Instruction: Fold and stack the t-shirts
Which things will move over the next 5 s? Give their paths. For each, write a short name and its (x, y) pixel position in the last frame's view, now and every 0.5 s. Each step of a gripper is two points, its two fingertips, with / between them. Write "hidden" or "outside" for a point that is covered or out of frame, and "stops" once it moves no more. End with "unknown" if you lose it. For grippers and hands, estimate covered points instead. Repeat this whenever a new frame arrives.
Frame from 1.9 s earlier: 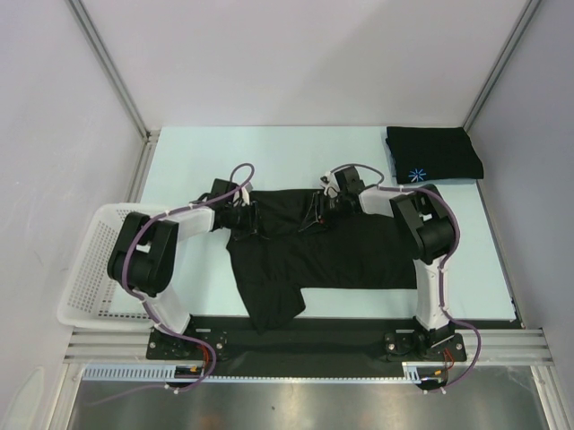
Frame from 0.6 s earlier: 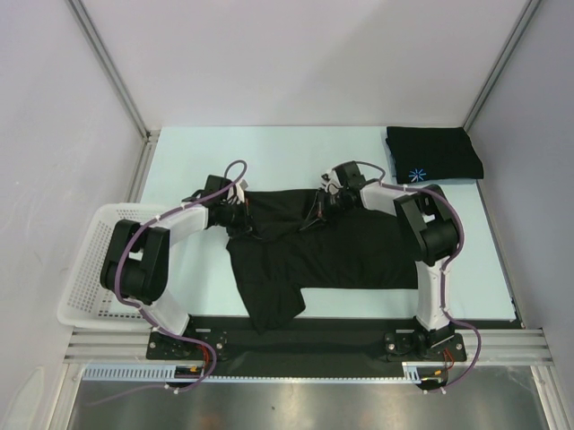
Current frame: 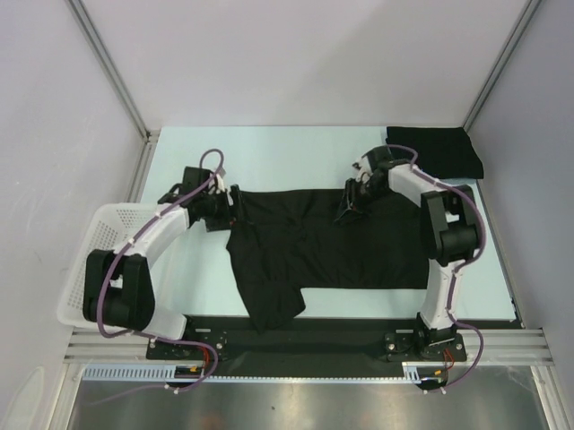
plain black t-shirt: (321, 245) (321, 245) (321, 245) (319, 243) (307, 234) (307, 234) (307, 234) (307, 234) (307, 234) (309, 232) (312, 229)
robot's left gripper: (231, 227)/(251, 221) (230, 197)/(249, 191) (226, 196)/(241, 191) (234, 188)/(234, 188) (210, 182)/(229, 177) (225, 255)/(245, 252) (226, 310)/(236, 305) (239, 305)/(242, 303) (238, 297)/(238, 297) (242, 287)/(242, 287) (245, 258)/(245, 258)
robot's right gripper: (336, 220)/(342, 222) (355, 206)/(362, 210) (372, 210)/(379, 215) (375, 209)/(382, 214) (388, 217)/(401, 224) (381, 248)/(398, 255) (380, 258)/(396, 266) (384, 259)/(399, 268) (402, 275)/(411, 287) (407, 282)/(409, 285) (408, 277)/(408, 277)

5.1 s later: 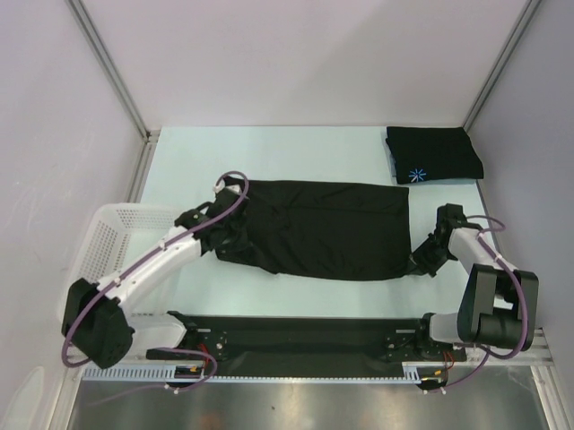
plain black t-shirt: (313, 228) (314, 219) (313, 214) stops
robot's left gripper: (246, 245)/(246, 245) (253, 205)/(253, 205) (252, 185)/(252, 185) (250, 185)/(250, 185) (247, 188)/(247, 188) (246, 185)/(246, 185) (224, 187)/(246, 183) (230, 223)/(235, 222) (230, 226)/(232, 226) (223, 225)/(230, 222) (217, 223)/(229, 216)
robot's right gripper: (408, 272)/(408, 272) (407, 247)/(407, 247) (406, 226)/(406, 226) (404, 224)/(404, 224) (403, 220)/(403, 220) (403, 217)/(403, 217) (398, 195)/(410, 203) (313, 208)/(321, 213) (280, 218)/(280, 218) (267, 197)/(267, 197) (274, 216)/(275, 217)

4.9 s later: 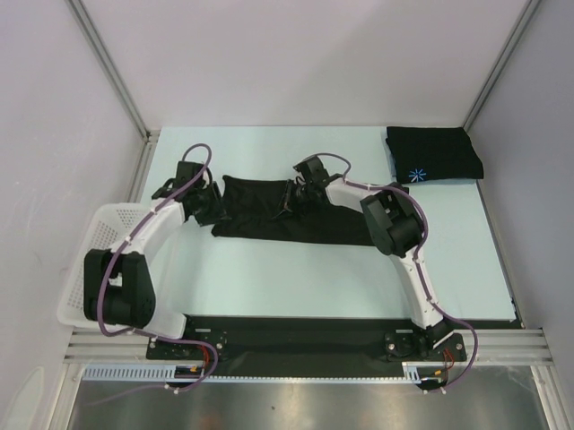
plain black t-shirt: (312, 212) (312, 212) (312, 212) (311, 211) (308, 209) (300, 195) (300, 194) (300, 194) (300, 194) (301, 200) (308, 226)
robot's left gripper: (219, 220)/(228, 216) (219, 229)/(238, 218) (222, 178)/(237, 172) (218, 183)/(232, 179) (226, 172)/(226, 172) (228, 141)/(228, 141) (213, 142)/(232, 134) (240, 199)/(252, 195) (244, 229)/(256, 223) (243, 225)/(255, 220) (236, 221)/(250, 215)
robot's right gripper: (274, 218)/(274, 218) (297, 190)/(311, 195) (379, 210)/(394, 219) (380, 210)/(394, 219) (379, 207)/(393, 217) (382, 197)/(396, 207) (378, 227)/(393, 238) (371, 243)/(380, 257) (374, 236)/(378, 247) (371, 248)/(371, 248) (349, 304)/(349, 304)

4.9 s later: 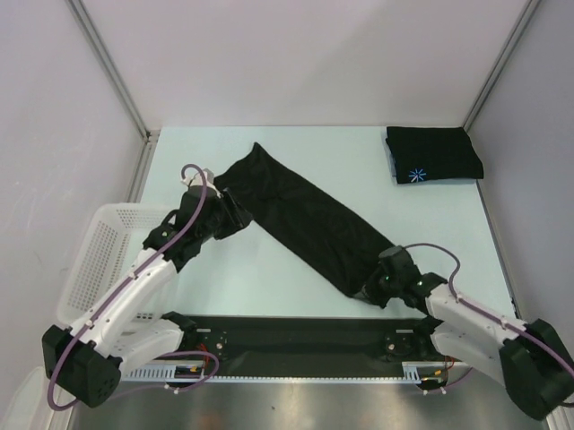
plain black t-shirt: (308, 223) (312, 240) (313, 243) (313, 241) (312, 236) (300, 215) stops
robot's left gripper: (237, 222)/(250, 216) (229, 210)/(245, 203) (222, 207)/(237, 199) (223, 200)/(233, 192) (239, 174)/(239, 174) (254, 142)/(255, 142) (225, 148)/(242, 142) (264, 259)/(280, 256) (268, 288)/(277, 281) (275, 293)/(281, 287) (280, 293)/(282, 291)
robot's right gripper: (352, 295)/(352, 295) (320, 325)/(334, 326) (303, 246)/(324, 244) (299, 193)/(317, 193) (331, 184)/(349, 187) (340, 183)/(357, 188) (343, 211)/(362, 218) (349, 249)/(372, 261) (352, 267)/(365, 275) (351, 273)/(360, 278) (349, 275)/(355, 278)

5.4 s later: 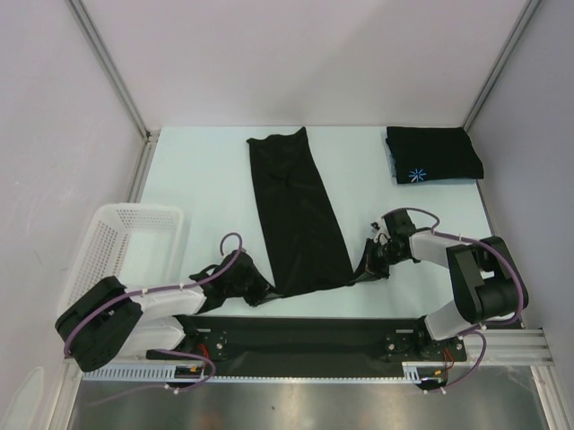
plain black t-shirt: (300, 214) (299, 224) (297, 208) (295, 195) stops
robot's left gripper: (281, 294)/(281, 294) (270, 304)/(270, 304) (261, 241)/(261, 241) (262, 197)/(262, 197) (263, 197)/(264, 196) (249, 180)/(256, 177) (283, 220)/(288, 217) (279, 208)/(284, 205) (262, 197)/(274, 192) (257, 264)/(268, 252) (262, 260)/(267, 247)
robot's right gripper: (351, 280)/(351, 280) (345, 298)/(345, 298) (331, 233)/(331, 233) (327, 198)/(327, 198) (325, 191)/(329, 194) (341, 179)/(348, 183) (313, 203)/(314, 204) (314, 189)/(314, 190) (336, 176)/(341, 180) (339, 234)/(350, 243) (333, 236)/(340, 246)

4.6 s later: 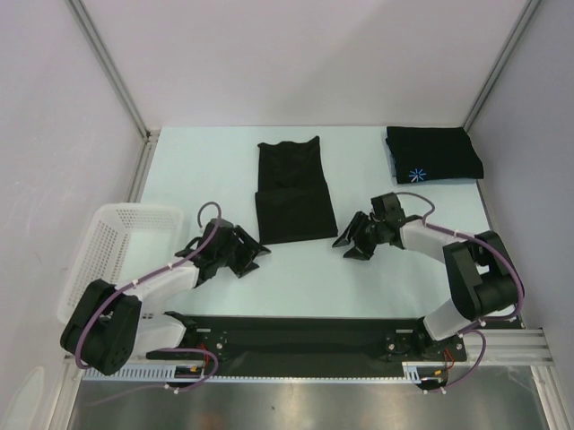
plain black t-shirt: (295, 193) (295, 193) (295, 193) (295, 193) (295, 194) (297, 210) (301, 231) (302, 220) (303, 208) (304, 203) (305, 200)
robot's left gripper: (258, 264)/(268, 251) (263, 258)/(267, 246) (265, 251)/(267, 240) (262, 247)/(264, 237) (262, 242)/(262, 242) (255, 260)/(255, 260) (253, 279)/(253, 279) (261, 230)/(261, 230) (276, 179)/(276, 179) (277, 170)/(277, 170) (280, 166)/(280, 166)
robot's right gripper: (335, 245)/(345, 254) (332, 234)/(340, 245) (333, 228)/(338, 238) (334, 226)/(338, 235) (335, 233)/(335, 233) (338, 258)/(338, 258) (340, 285)/(340, 285) (344, 247)/(344, 247) (339, 191)/(339, 191) (342, 184)/(342, 184) (345, 178)/(345, 178)

